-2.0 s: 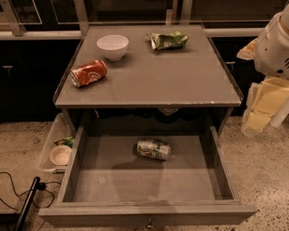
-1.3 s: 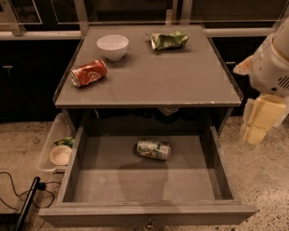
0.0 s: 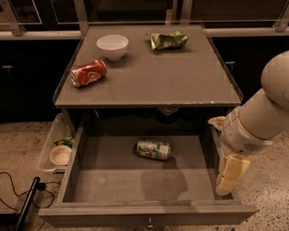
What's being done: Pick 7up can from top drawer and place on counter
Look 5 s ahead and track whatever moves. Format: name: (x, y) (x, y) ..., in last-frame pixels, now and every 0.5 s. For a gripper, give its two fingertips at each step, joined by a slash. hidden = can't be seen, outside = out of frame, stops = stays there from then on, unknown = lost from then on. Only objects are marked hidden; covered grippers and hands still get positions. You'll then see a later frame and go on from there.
robot gripper with yellow fingers: (209, 121)/(221, 193) (196, 123)/(201, 186) (186, 122)/(187, 180) (182, 124)/(183, 179) (173, 127)/(174, 179) (166, 127)/(167, 176) (160, 127)/(160, 173) (156, 130)/(154, 169) (154, 137)/(151, 161) (154, 137)/(151, 157) (156, 137)/(153, 156)

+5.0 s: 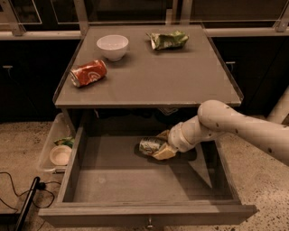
silver and green 7up can: (155, 148) (163, 144) (174, 131) (182, 116) (182, 101) (181, 80) (178, 46) (171, 51) (171, 59) (171, 67) (170, 70)
robot gripper with yellow fingers: (156, 137)/(153, 156) (162, 133)/(161, 154) (173, 118)/(172, 142) (181, 102)/(181, 128) (181, 87)/(181, 114) (179, 66)/(181, 93) (176, 32)/(179, 60) (170, 37)/(172, 63) (170, 46)/(171, 70) (170, 55)/(170, 77) (170, 59)/(169, 79)

